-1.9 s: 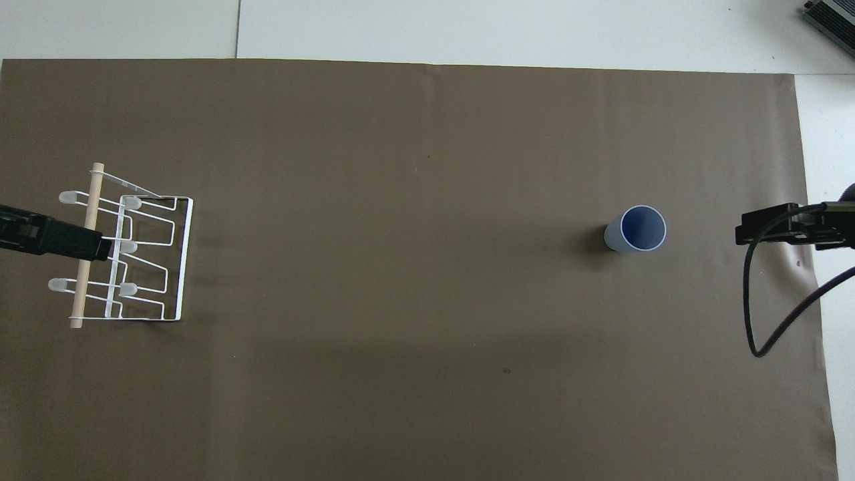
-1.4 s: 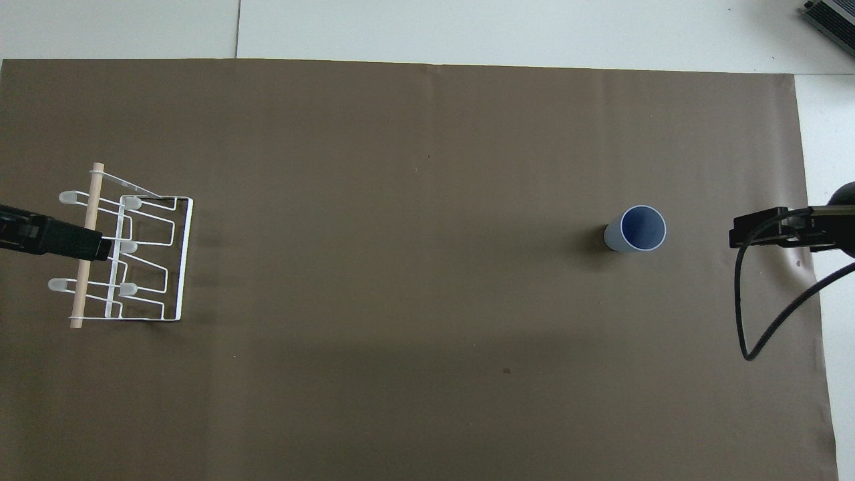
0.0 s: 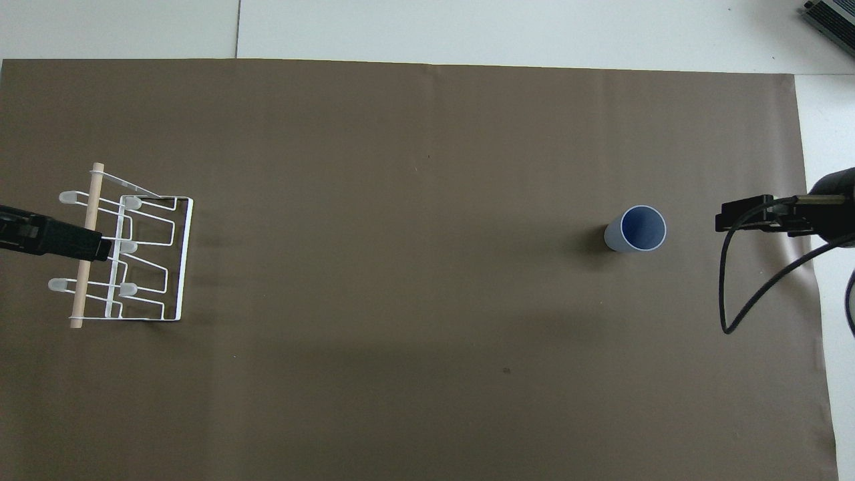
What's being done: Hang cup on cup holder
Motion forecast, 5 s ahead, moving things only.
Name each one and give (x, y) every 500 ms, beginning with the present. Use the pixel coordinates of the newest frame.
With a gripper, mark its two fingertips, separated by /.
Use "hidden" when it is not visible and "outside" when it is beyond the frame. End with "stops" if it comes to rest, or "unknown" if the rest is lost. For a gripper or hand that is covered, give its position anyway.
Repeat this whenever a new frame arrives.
light blue cup: (636, 230) (636, 230) (636, 230) (636, 230) (635, 224) (626, 207) (591, 179) (535, 169) (458, 162) (419, 172) (396, 179)
robot's left gripper: (98, 247)/(20, 232) (98, 247)/(20, 232) (98, 247)/(20, 232) (98, 247)/(20, 232) (98, 247)/(20, 232) (98, 247)/(20, 232) (98, 247)/(20, 232) (98, 257)/(20, 242) (122, 259)/(43, 257) (201, 211)/(144, 265) (287, 152)/(269, 248)
robot's right gripper: (790, 229)/(721, 223) (743, 202)/(685, 204) (695, 214)/(646, 221) (682, 221)/(644, 228) (655, 224)/(653, 225) (656, 206)/(654, 206) (626, 173)/(624, 173) (563, 175)/(562, 174) (483, 175)/(483, 174) (439, 187)/(439, 185) (414, 195)/(414, 193)

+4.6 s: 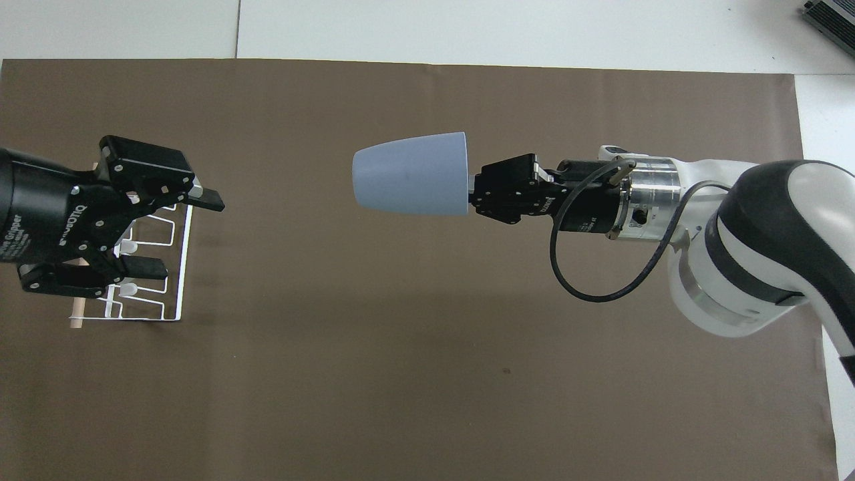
light blue cup: (413, 175) (392, 179) (374, 183) (374, 183) (376, 182) (377, 182) (373, 182) (349, 188) (276, 186) (178, 169) (123, 167)
robot's left gripper: (217, 197)/(167, 263) (303, 157)/(290, 254) (315, 124)/(327, 218) (326, 128)/(343, 214) (347, 140)/(361, 217) (351, 147)/(362, 214) (347, 146)/(357, 213) (323, 151)/(331, 214) (260, 166)/(257, 223) (139, 123)/(126, 177) (86, 129)/(60, 174)
robot's right gripper: (438, 190)/(438, 188) (406, 196)/(406, 194) (403, 197)/(403, 195) (403, 197)/(403, 196) (404, 197)/(404, 195) (407, 196)/(407, 194) (412, 203)/(410, 186) (484, 203)/(476, 179) (568, 199)/(535, 189) (653, 195)/(602, 200) (786, 198)/(720, 196)

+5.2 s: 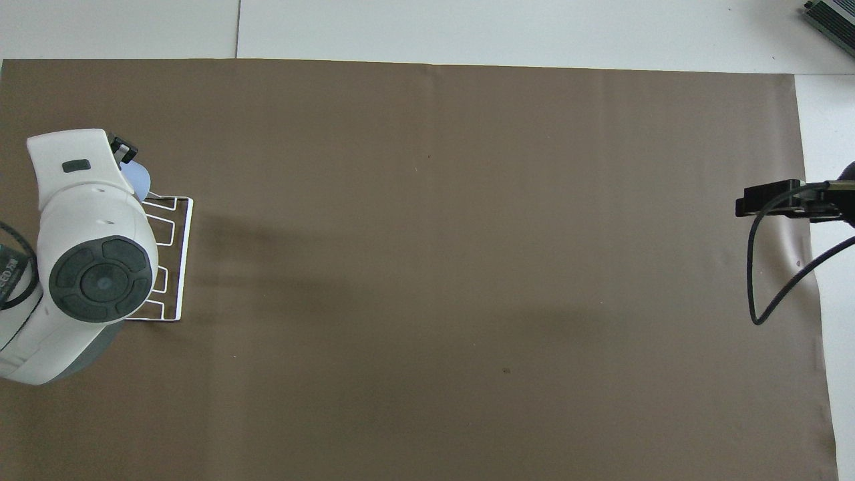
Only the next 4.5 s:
light blue cup: (123, 178) (139, 200) (154, 204) (155, 213) stops
robot's left gripper: (101, 148)/(70, 189) (121, 174)/(88, 210) (127, 174)/(88, 215) (117, 158)/(72, 204) (141, 162)/(79, 198) (158, 189)/(78, 199) (154, 201)/(71, 200) (112, 210)/(25, 201) (93, 227)/(7, 217) (94, 236)/(9, 226)
robot's right gripper: (812, 214)/(741, 208) (807, 227)/(736, 221) (806, 232)/(734, 227) (805, 235)/(733, 230) stops

